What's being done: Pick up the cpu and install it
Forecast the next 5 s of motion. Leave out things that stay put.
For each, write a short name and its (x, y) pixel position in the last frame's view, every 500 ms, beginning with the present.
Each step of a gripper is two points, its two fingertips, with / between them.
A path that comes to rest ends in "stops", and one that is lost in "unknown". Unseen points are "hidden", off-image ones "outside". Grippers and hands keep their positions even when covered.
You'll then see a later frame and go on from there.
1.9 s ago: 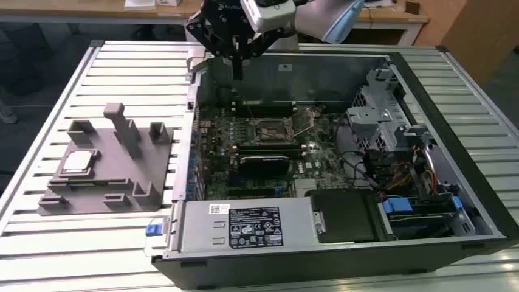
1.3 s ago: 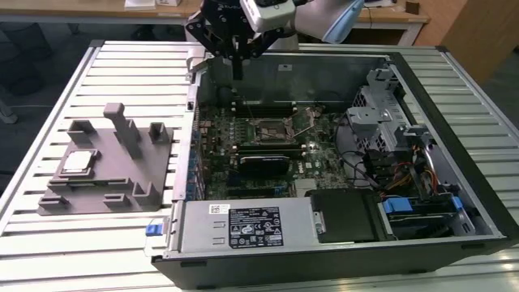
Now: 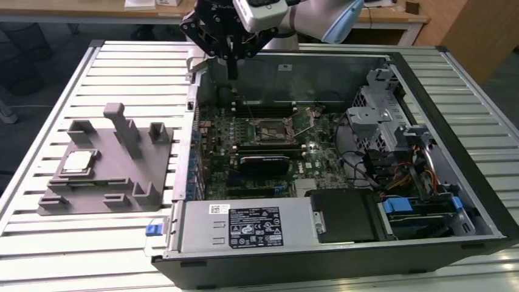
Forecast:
black robot gripper: (230, 79)/(235, 79) (228, 79)/(233, 79) (225, 79)/(230, 79) (221, 79)/(226, 79) (217, 79)/(222, 79) (214, 79)/(218, 79) (210, 79)/(215, 79) (205, 79)/(210, 79) (201, 79)/(206, 79) (196, 79)/(201, 79) (190, 79)/(196, 79)

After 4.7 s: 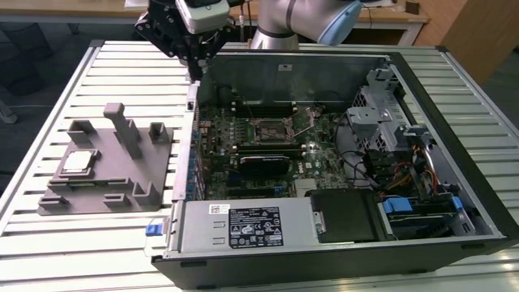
black robot gripper: (194, 79)/(199, 79) (188, 79)/(194, 79) (183, 79)/(189, 79) (178, 79)/(183, 79) (172, 79)/(178, 79) (167, 79)/(173, 79) (163, 79)/(169, 79) (159, 79)/(164, 79) (154, 79)/(160, 79) (149, 79)/(155, 79) (144, 80)/(150, 79)

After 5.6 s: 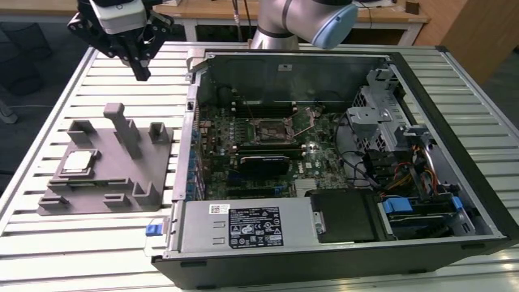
black robot gripper: (139, 80)/(145, 79) (135, 80)/(141, 79) (131, 80)/(136, 79) (127, 80)/(132, 79) (122, 80)/(128, 79) (118, 80)/(124, 80) (112, 81)/(118, 80) (107, 81)/(113, 80) (101, 81)/(107, 80) (95, 81)/(101, 80) (89, 82)/(95, 81)

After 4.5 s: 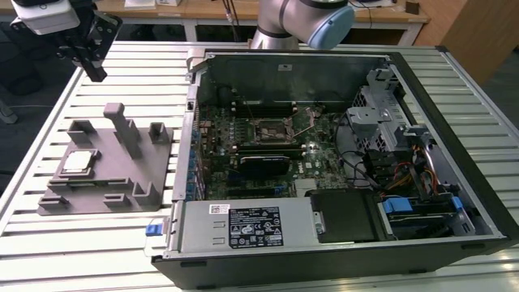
black robot gripper: (95, 81)/(101, 80) (89, 82)/(95, 81) (83, 82)/(89, 81) (76, 82)/(82, 82) (69, 83)/(75, 82) (63, 83)/(68, 82) (57, 84)/(62, 83) (51, 84)/(56, 83) (43, 85)/(49, 84) (35, 86)/(41, 85) (27, 86)/(33, 85)

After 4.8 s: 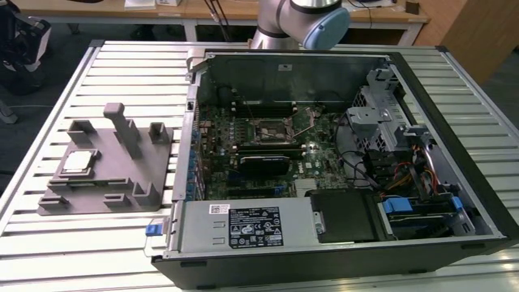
black robot gripper: (30, 86)/(36, 85) (23, 87)/(29, 86) (17, 87)/(22, 86) (11, 88)/(16, 87) (8, 89)/(13, 88) (5, 89)/(9, 89) (2, 90)/(6, 89) (0, 91)/(4, 90) (2, 93)/(7, 92) (4, 95)/(10, 94) (9, 98)/(15, 97)

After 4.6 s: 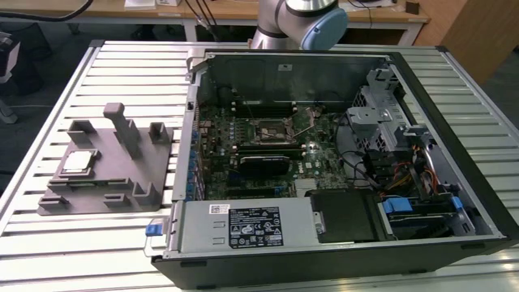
black robot gripper: (5, 96)/(11, 95) (11, 98)/(16, 97) (16, 100)/(22, 99) (22, 103)/(28, 101) (27, 105)/(33, 103) (29, 107)/(35, 105) (31, 108)/(36, 106) (33, 110)/(38, 108) (33, 111)/(39, 109) stops

